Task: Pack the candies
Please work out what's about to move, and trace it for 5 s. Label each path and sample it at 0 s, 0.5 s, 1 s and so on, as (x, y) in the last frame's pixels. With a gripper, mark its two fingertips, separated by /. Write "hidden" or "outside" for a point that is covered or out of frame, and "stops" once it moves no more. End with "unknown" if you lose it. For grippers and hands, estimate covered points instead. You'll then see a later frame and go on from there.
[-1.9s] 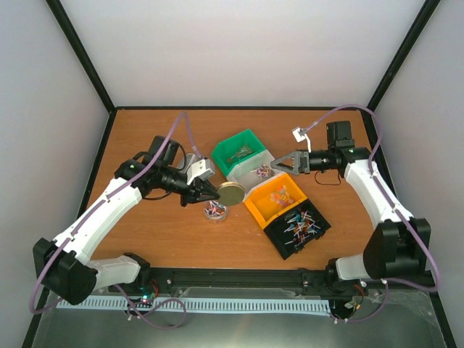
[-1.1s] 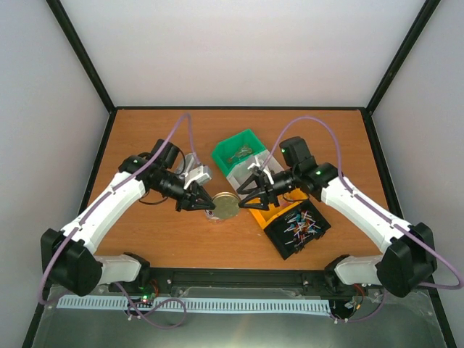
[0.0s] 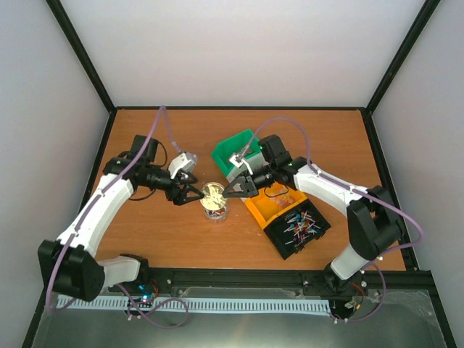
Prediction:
gold jar lid: (214, 196) (210, 197) (212, 201) (212, 202) (213, 203) (213, 204) (213, 207) (213, 206) stops
green candy bin: (238, 151) (238, 151) (238, 151) (238, 151) (238, 151) (238, 151) (238, 150) (244, 147) (257, 141) stops
white candy bin: (255, 173) (255, 173) (255, 173) (255, 173) (255, 173) (255, 173) (256, 173) (260, 170) (272, 165) stops
orange candy bin: (275, 200) (275, 200) (275, 200) (275, 200) (275, 200) (275, 200) (275, 200) (280, 197) (288, 191) stops
black lollipop bin: (297, 228) (297, 228) (297, 228) (297, 228) (297, 228) (297, 228) (297, 228) (301, 225) (306, 220) stops
robot's left gripper: (197, 180)/(203, 196) (197, 177)/(206, 204) (208, 184)/(212, 213) (210, 184)/(213, 211) (211, 186)/(213, 212) (212, 190)/(214, 215) (209, 194)/(212, 217) (209, 193)/(213, 217) (210, 196)/(212, 218) (211, 196)/(214, 218) (213, 194)/(216, 216)
robot's right gripper: (223, 194)/(223, 194) (219, 195)/(220, 196) (219, 195)/(219, 195) (219, 195)/(219, 195) (219, 195)/(220, 196) (223, 193)/(228, 196) (226, 200)/(236, 199) (226, 203)/(241, 199) (235, 196)/(252, 188) (225, 198)/(236, 192) (221, 200)/(230, 197)

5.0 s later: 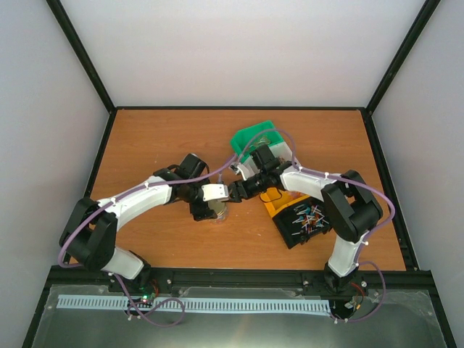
robot's left gripper: (213, 194)/(216, 216) (216, 195)/(219, 217) (215, 193)/(219, 218) (212, 190)/(216, 210) (212, 195)/(215, 209) (211, 198)/(214, 210) (213, 198)/(215, 210) (213, 198)/(215, 210) (206, 172)/(217, 197) (198, 175)/(211, 200) (201, 190)/(208, 214)
robot's right gripper: (221, 200)/(230, 197) (222, 201)/(229, 199) (223, 202)/(230, 200) (224, 204)/(232, 202) (223, 203)/(231, 200) (222, 201)/(230, 199) (223, 204)/(229, 202) (222, 201)/(231, 196) (221, 181)/(232, 164) (228, 203)/(237, 183) (222, 222)/(229, 200)

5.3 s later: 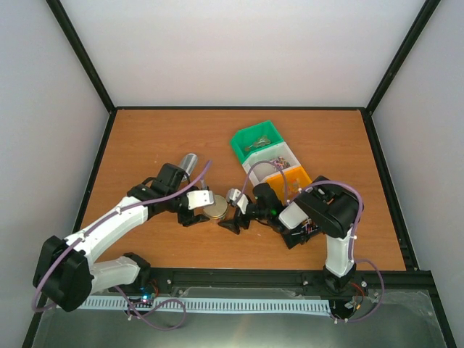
robot's left gripper: (206, 201)/(209, 220) (211, 208)/(212, 223) (214, 206)/(214, 217) (215, 208)/(215, 215) (214, 209)/(214, 213) (206, 206)/(207, 210) (199, 194)/(206, 217) (207, 191)/(216, 215) (213, 192)/(220, 214) stops

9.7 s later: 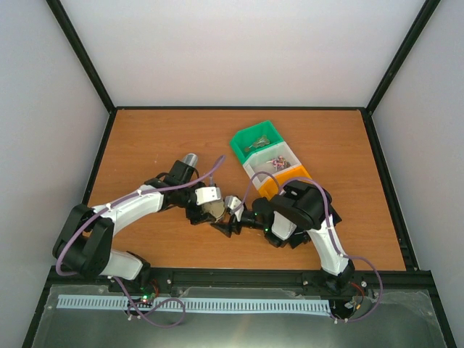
gold jar lid: (213, 208) (213, 207) (210, 211) (212, 207) (212, 208) (212, 210) (212, 207) (212, 197) (212, 188) stops
glass jar of candies: (213, 212) (213, 210) (211, 214) (212, 211) (213, 212) (213, 213) (213, 211) (213, 201) (212, 192) stops
robot's left gripper: (211, 198)/(215, 219) (210, 197)/(214, 219) (210, 200)/(210, 223) (211, 198)/(215, 219) (211, 200)/(214, 222) (212, 201)/(211, 224) (208, 195)/(210, 217) (207, 183)/(212, 203) (205, 179)/(213, 199) (205, 160)/(217, 179) (190, 137)/(207, 156)
robot's right gripper: (211, 224)/(219, 202) (209, 221)/(217, 203) (209, 226)/(215, 207) (207, 222)/(215, 203) (207, 224)/(214, 204) (209, 226)/(214, 206) (213, 225)/(220, 201) (222, 214)/(230, 188) (228, 188)/(240, 162) (233, 155)/(247, 132) (261, 121)/(280, 103)

